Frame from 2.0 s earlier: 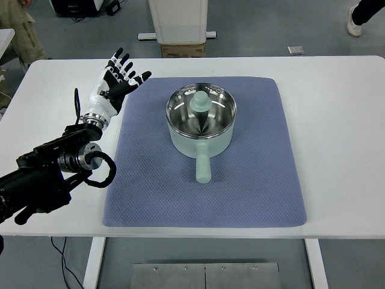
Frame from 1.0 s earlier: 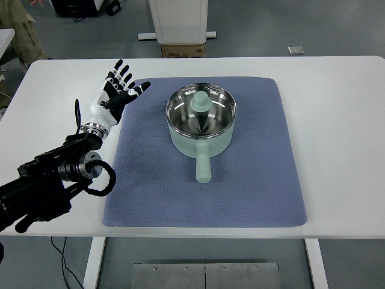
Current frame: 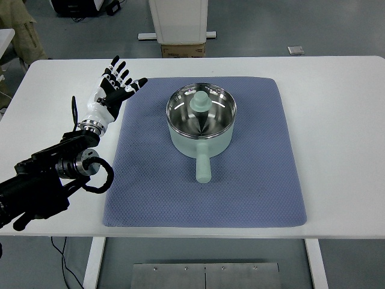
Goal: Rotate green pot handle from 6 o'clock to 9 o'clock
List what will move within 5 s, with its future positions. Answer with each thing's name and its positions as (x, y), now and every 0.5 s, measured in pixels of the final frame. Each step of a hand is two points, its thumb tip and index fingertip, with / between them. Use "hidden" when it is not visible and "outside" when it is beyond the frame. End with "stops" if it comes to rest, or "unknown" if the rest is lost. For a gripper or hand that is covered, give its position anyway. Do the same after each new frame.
black and white robot hand: (146, 80)/(117, 57) (144, 76)/(116, 52) (148, 74)/(121, 47) (147, 64)/(121, 29) (146, 54)/(122, 10) (155, 54)/(134, 1) (176, 62)/(167, 0) (196, 77)/(200, 1) (203, 100)/(225, 18) (197, 130)/(239, 51) (189, 156)/(240, 88)

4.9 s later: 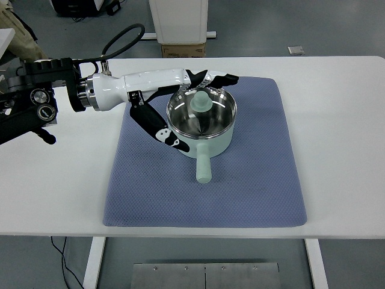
black and white robot hand: (188, 150)/(238, 78) (194, 187)/(254, 134) (194, 199)/(257, 159) (194, 211)/(261, 184) (187, 213)/(252, 195) (181, 214)/(245, 201) (178, 215)/(241, 203) (176, 212)/(238, 203) (168, 208)/(230, 201) (159, 200)/(220, 196) (150, 192)/(210, 189)

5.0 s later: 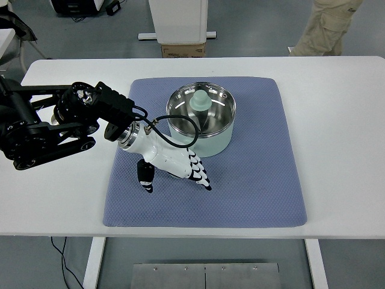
green pot with lid: (199, 123) (196, 123) (195, 122) (193, 122) (192, 121) (191, 120) (190, 119) stops
black and white robot hand: (150, 191)/(210, 189) (142, 187)/(201, 188) (133, 185)/(192, 188) (122, 181)/(180, 185) (112, 175)/(170, 179) (106, 170)/(163, 172) (100, 165)/(157, 165) (95, 158)/(151, 156) (91, 153)/(147, 149) (98, 162)/(154, 158) (115, 182)/(174, 176)

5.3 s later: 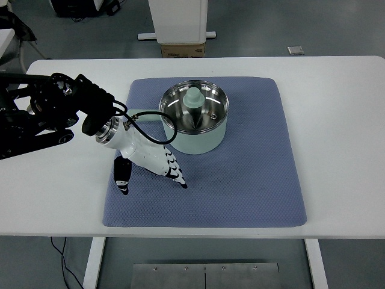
black and white robot hand: (126, 194)/(186, 187) (172, 198)/(236, 178) (218, 182)/(281, 133) (214, 102)/(240, 49) (202, 52)/(202, 1) (181, 43)/(169, 1) (160, 33)/(136, 0) (152, 47)/(126, 14) (147, 57)/(120, 31) (145, 65)/(118, 43) (144, 71)/(117, 50)

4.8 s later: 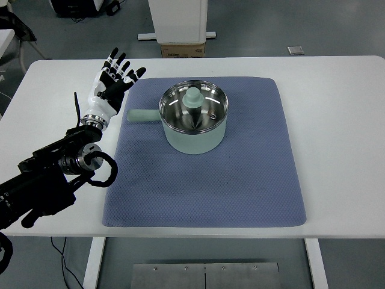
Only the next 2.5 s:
black and white robot hand: (144, 69)/(117, 49) (144, 73)/(117, 53) (144, 76)/(117, 57) (141, 76)/(114, 58) (135, 73)/(108, 57) (134, 73)/(106, 58)

